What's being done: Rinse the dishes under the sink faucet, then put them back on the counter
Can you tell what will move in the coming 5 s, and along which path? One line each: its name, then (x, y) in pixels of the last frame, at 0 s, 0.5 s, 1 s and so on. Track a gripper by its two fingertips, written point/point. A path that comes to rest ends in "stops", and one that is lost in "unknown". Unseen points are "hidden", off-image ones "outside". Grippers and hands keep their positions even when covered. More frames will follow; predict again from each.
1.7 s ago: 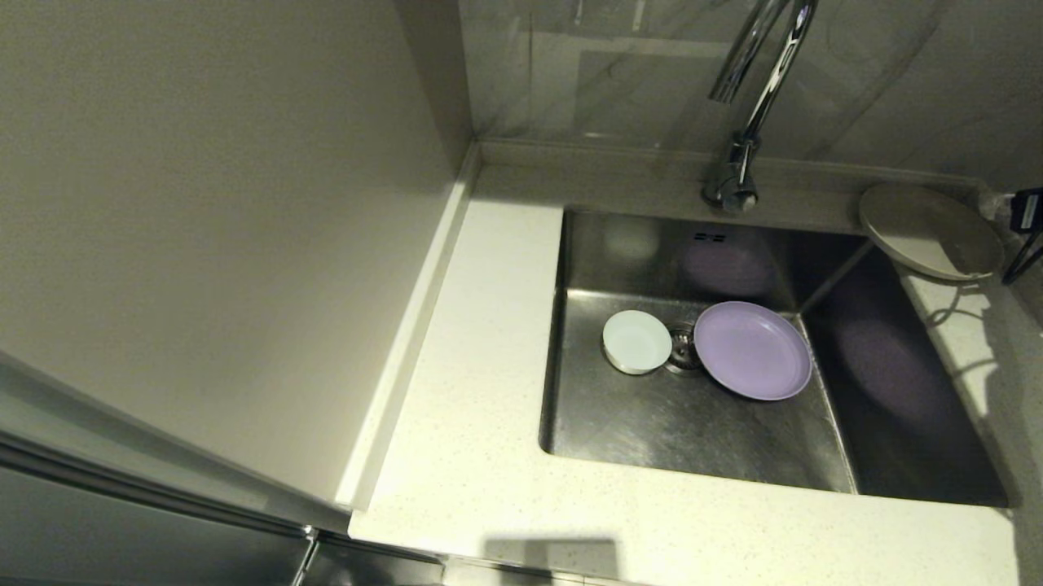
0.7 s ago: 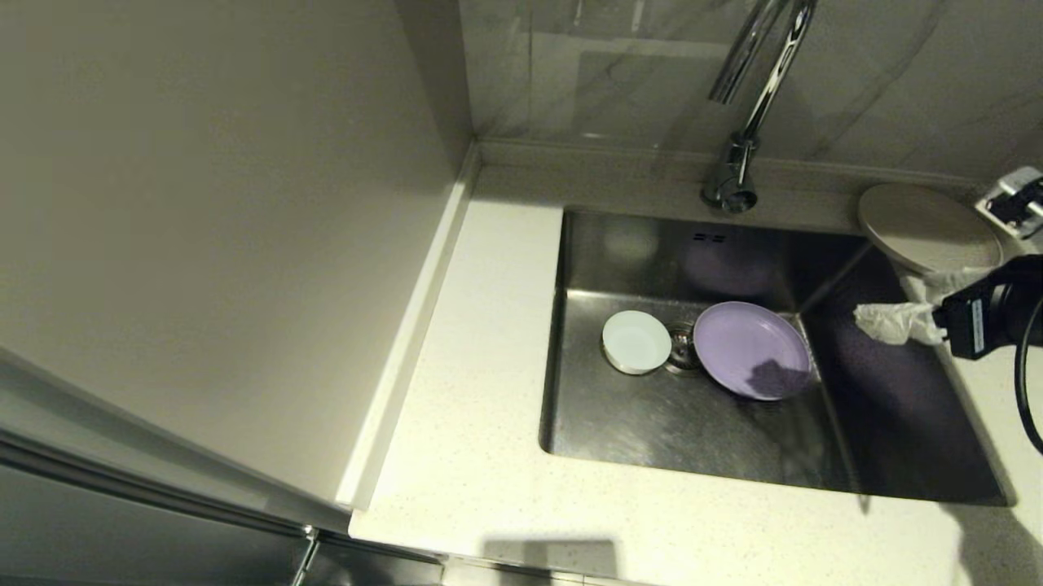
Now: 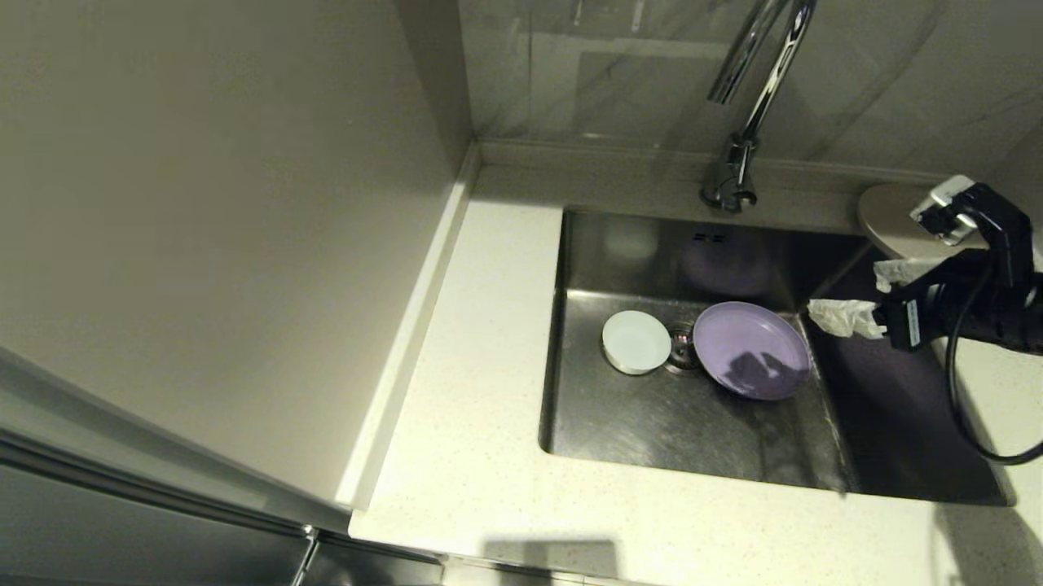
robot's right gripper: (814, 285)/(876, 252) (752, 300)/(803, 269) (715, 324)/(757, 288) (705, 352)/(743, 317) (696, 348)/(735, 314) (693, 350)/(731, 318) (691, 347)/(729, 314) (698, 345)/(723, 323) (711, 333)/(712, 332) (719, 326)/(720, 325) (737, 306)/(739, 305)

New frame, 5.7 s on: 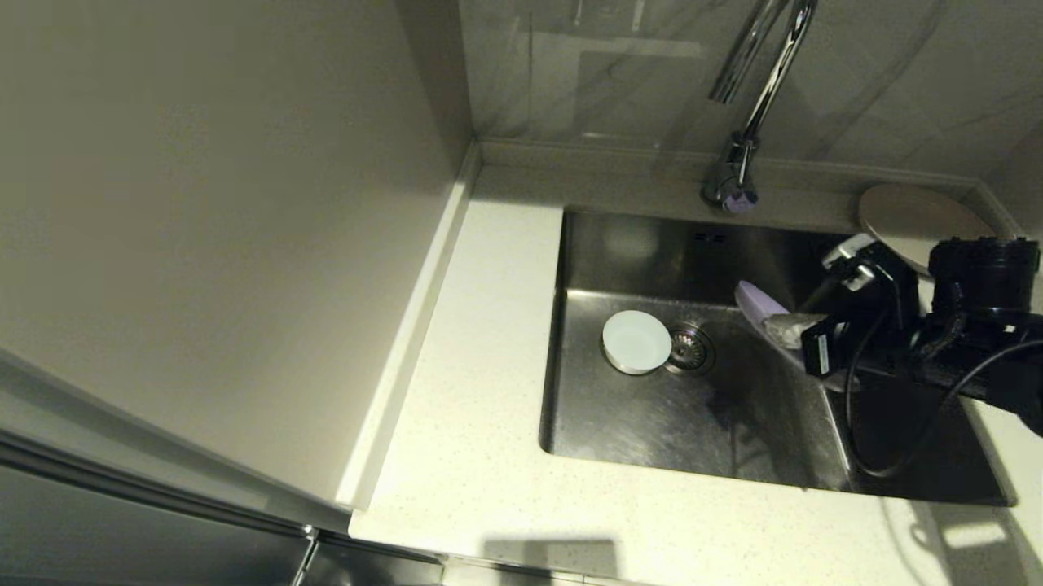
purple plate: (799, 337) (786, 328) (772, 369) (745, 342) (738, 342) (774, 342) (830, 330) (882, 274) (927, 290) (952, 340) (975, 341)
robot's right gripper: (772, 301)/(774, 300) (783, 214)/(784, 215) (770, 290)/(771, 291) (753, 229)/(753, 232) (752, 219)/(753, 222) (775, 256)/(776, 257) (824, 286)/(825, 285) (878, 262)/(879, 260) (928, 306)/(930, 304) (950, 353)/(952, 352) (957, 342)/(959, 341)

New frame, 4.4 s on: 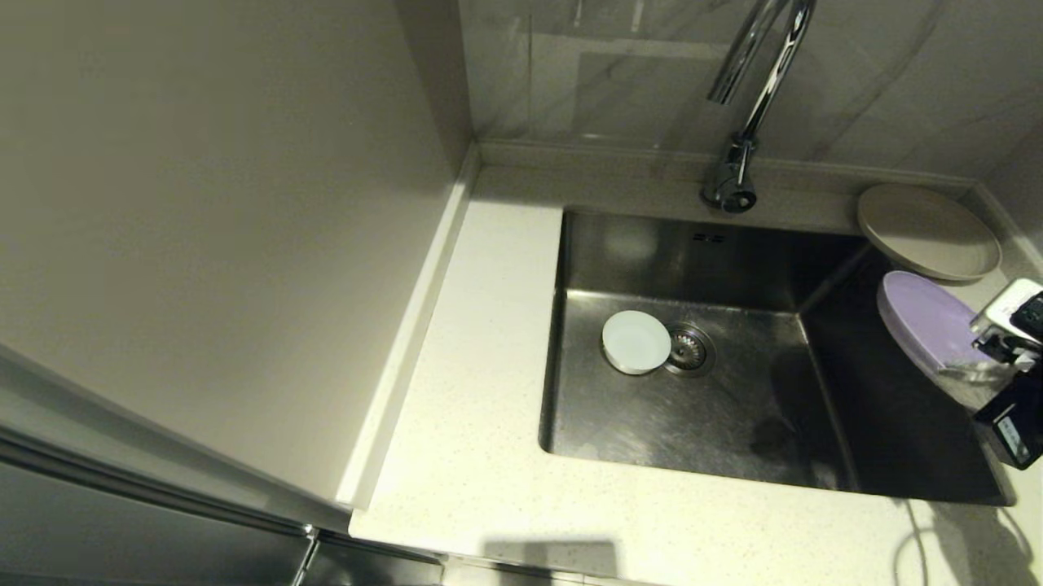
purple plate: (947, 340) (971, 340) (988, 345) (1000, 340) (1004, 345) (1004, 353) (997, 365) stops
robot's right gripper: (944, 350)/(945, 348) (957, 341)/(959, 340) (972, 347)/(974, 346) (983, 341)/(985, 340) (991, 346)/(993, 345) (988, 352)/(990, 351) (962, 364)/(1007, 338) (937, 308)/(1009, 274) (894, 274)/(973, 229) (913, 371)/(966, 337) (915, 417)/(917, 416)

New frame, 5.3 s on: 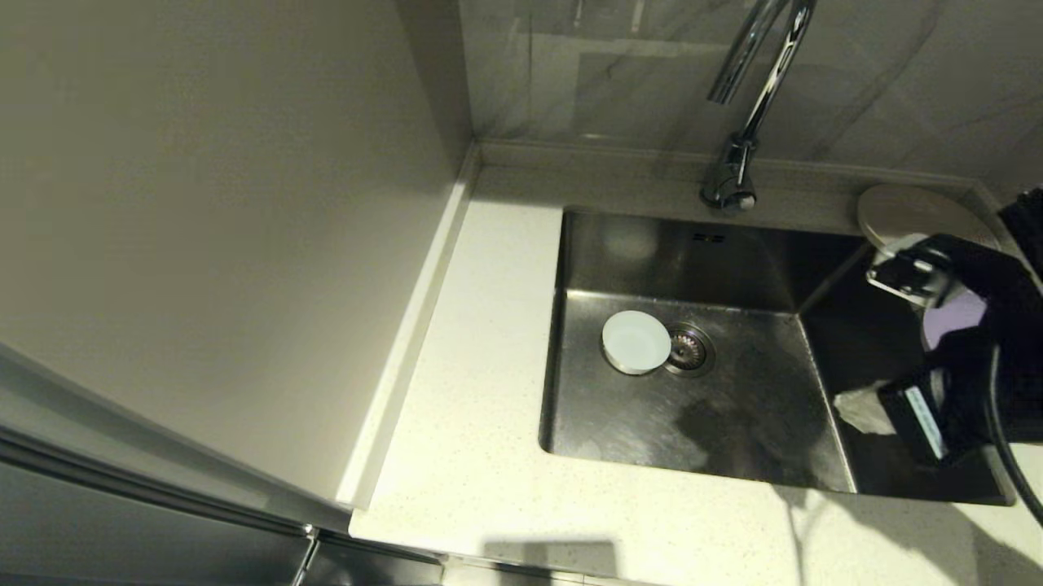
small white bowl: (636, 342) (636, 342) (636, 342) (636, 342) (636, 342) (636, 342) (636, 342) (636, 342) (636, 342) (643, 337) (671, 330)
robot's right gripper: (849, 381)/(851, 380) (720, 333)/(722, 333) (643, 341)/(671, 327) (656, 306)/(700, 287) (669, 324)/(715, 303) (656, 333)/(701, 311) (649, 320)/(695, 299) (645, 328)/(689, 308) (658, 323)/(679, 313) (678, 311)/(679, 311) (706, 298)/(708, 298)

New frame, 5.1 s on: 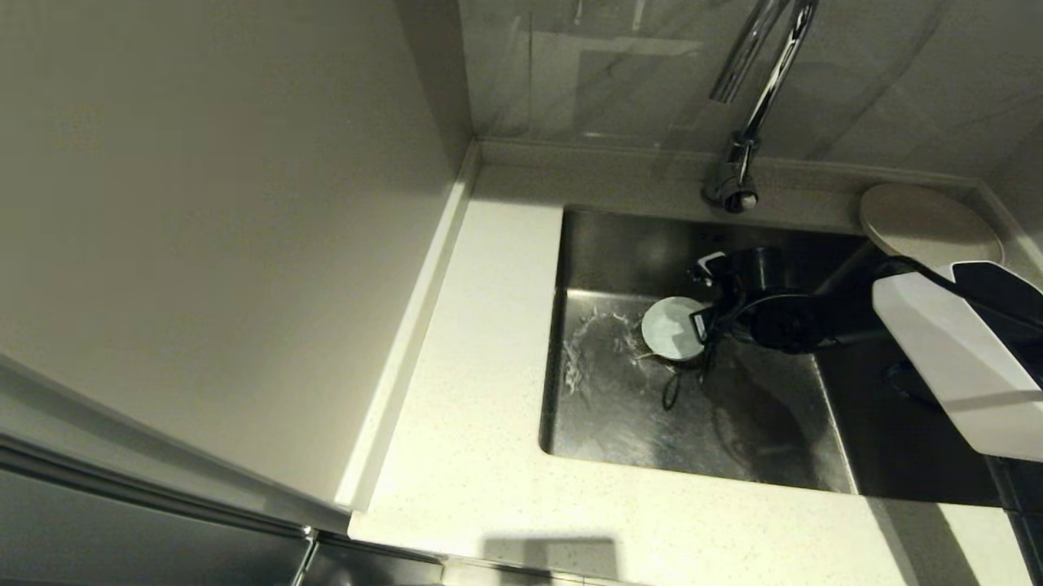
small white bowl: (675, 329) (695, 338) (696, 339) (696, 339) (696, 339) (696, 339) (694, 337) (691, 335) (691, 334) (711, 327) (749, 307)
robot's right gripper: (713, 298)/(714, 298) (752, 295)/(753, 295) (756, 303)/(757, 302) (736, 314)/(754, 308) (718, 320)/(758, 314) (706, 323)/(752, 317) (702, 329)/(742, 323) (719, 318)/(720, 318) (722, 311)/(724, 311) (746, 301)/(748, 301) (786, 281)/(788, 280)

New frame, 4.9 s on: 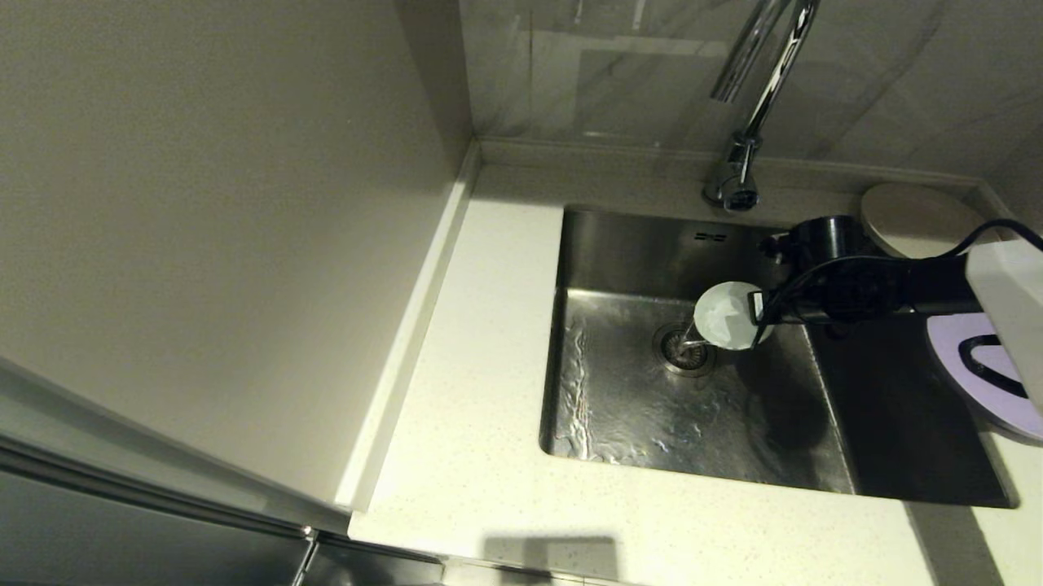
small white bowl: (733, 316) (791, 282) (846, 221) (889, 180) (913, 147) (911, 127) (888, 158) (925, 69) (921, 72) (957, 181) (1041, 410)
robot's right gripper: (772, 290)/(774, 290) (830, 252)/(832, 252) (886, 192)/(888, 192) (936, 151)/(938, 151) (953, 127)/(955, 127) (971, 76)/(974, 76) (943, 100)/(946, 100) (975, 39)/(978, 39) (970, 46)/(974, 46) (1002, 151)/(1006, 151) outside

